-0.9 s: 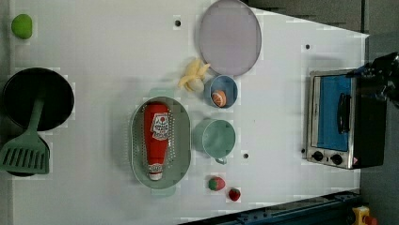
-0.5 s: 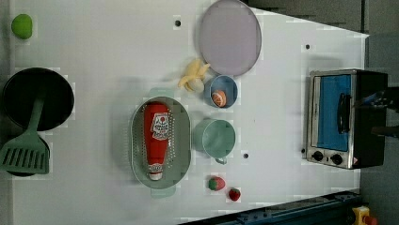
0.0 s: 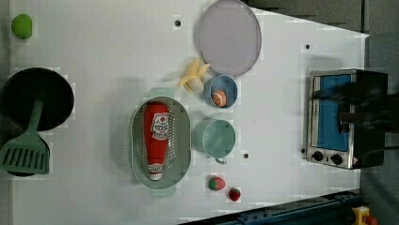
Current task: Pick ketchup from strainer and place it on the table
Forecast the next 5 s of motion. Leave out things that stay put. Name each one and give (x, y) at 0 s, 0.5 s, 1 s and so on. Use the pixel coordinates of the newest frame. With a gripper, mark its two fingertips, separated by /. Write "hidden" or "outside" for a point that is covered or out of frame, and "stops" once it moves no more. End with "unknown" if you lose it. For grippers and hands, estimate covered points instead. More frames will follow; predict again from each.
red ketchup bottle: (156, 139) (156, 139) (156, 139) (156, 139) (157, 139) (158, 139) (179, 126) (204, 112) (242, 91) (300, 67) (307, 76)
black robot gripper: (312, 95)/(339, 117) (228, 125)/(245, 138) (149, 152)/(157, 157) (142, 143)/(157, 146) (144, 139)/(164, 140) (146, 135)/(166, 137) (166, 120)/(186, 120) (188, 103)/(209, 102) (227, 82)/(247, 80) (287, 61)/(303, 56) (295, 71)/(312, 66)

